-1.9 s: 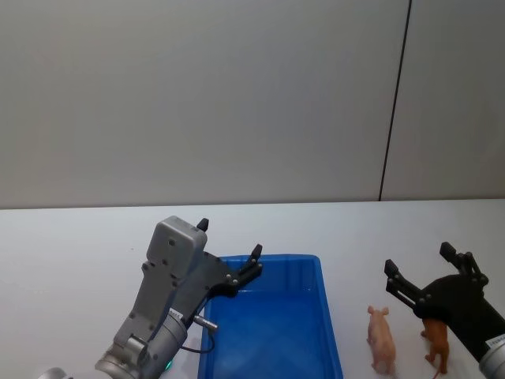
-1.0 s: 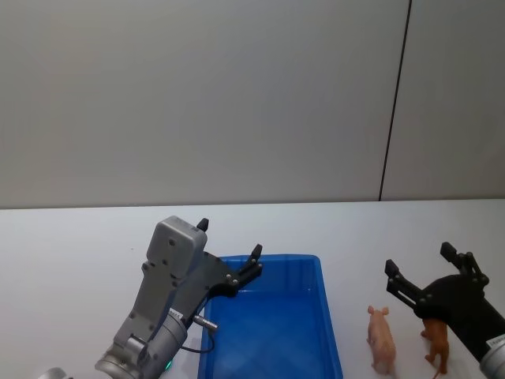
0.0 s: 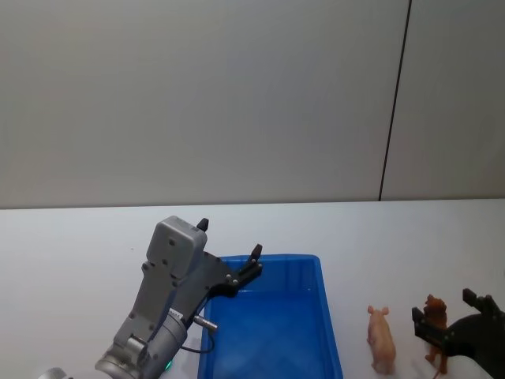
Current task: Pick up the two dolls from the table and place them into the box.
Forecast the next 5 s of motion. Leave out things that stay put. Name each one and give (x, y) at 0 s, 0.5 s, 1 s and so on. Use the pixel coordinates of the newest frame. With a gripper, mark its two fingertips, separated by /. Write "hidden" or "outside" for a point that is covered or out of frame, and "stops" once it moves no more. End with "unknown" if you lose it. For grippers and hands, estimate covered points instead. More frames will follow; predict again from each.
brown toy lion: (436, 332) (436, 330) (436, 329) (432, 324) (428, 288) (388, 252) (323, 255) (271, 321) (261, 320) stops
robot's right gripper: (415, 313)/(463, 295) (415, 334)/(461, 317) (417, 346)/(453, 335) (426, 342)/(442, 337) (422, 306)/(436, 302) (384, 273)/(397, 266) (319, 277)/(330, 269) (267, 300)/(290, 278) (278, 301)/(314, 270) (320, 316)/(360, 287) (348, 332)/(392, 306)

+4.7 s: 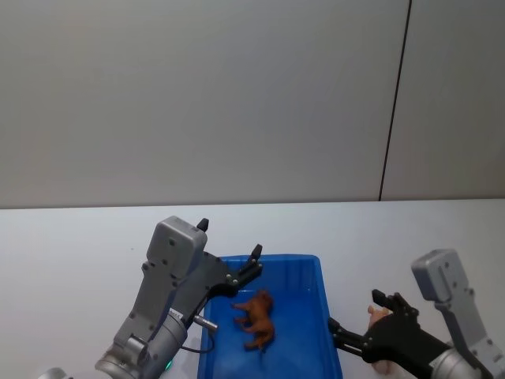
pink toy pig: (381, 340) (381, 339) (382, 338) (383, 336) (384, 318) (378, 291) (342, 275) (294, 334) (286, 359) stops
robot's left gripper: (205, 222)/(255, 247) (205, 222)/(255, 247) (205, 222)/(255, 247) (205, 222)/(255, 247) (205, 222)/(255, 247) (205, 222)/(255, 247) (205, 222)/(255, 247) (205, 222)/(255, 247) (205, 222)/(255, 247) (205, 222)/(255, 247) (183, 229)/(233, 253)
robot's right gripper: (331, 323)/(373, 296) (356, 336)/(401, 312) (369, 351)/(413, 331) (371, 351)/(401, 339) (378, 339)/(394, 332) (374, 303)/(391, 295) (337, 276)/(353, 266) (285, 284)/(309, 263) (290, 289)/(327, 256) (323, 298)/(362, 266) (335, 302)/(374, 271)

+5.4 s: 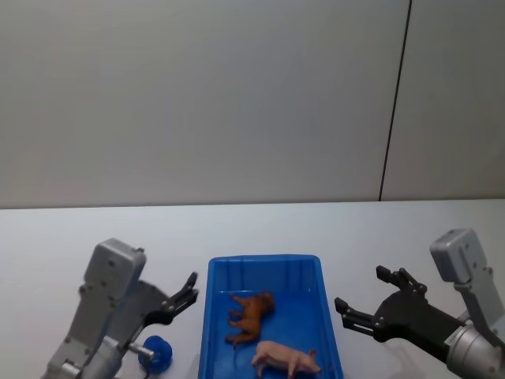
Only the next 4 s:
round blue toy: (155, 355) (155, 355) (155, 355) (153, 348) (151, 341) (149, 334) (182, 351) (215, 368) (234, 377)
robot's left gripper: (139, 253)/(190, 276) (118, 288)/(167, 311) (126, 313)/(172, 336) (134, 331)/(178, 354) (137, 340)/(170, 356) (139, 322)/(161, 333) (173, 277)/(192, 287) (234, 253)/(269, 279) (254, 237)/(297, 271)

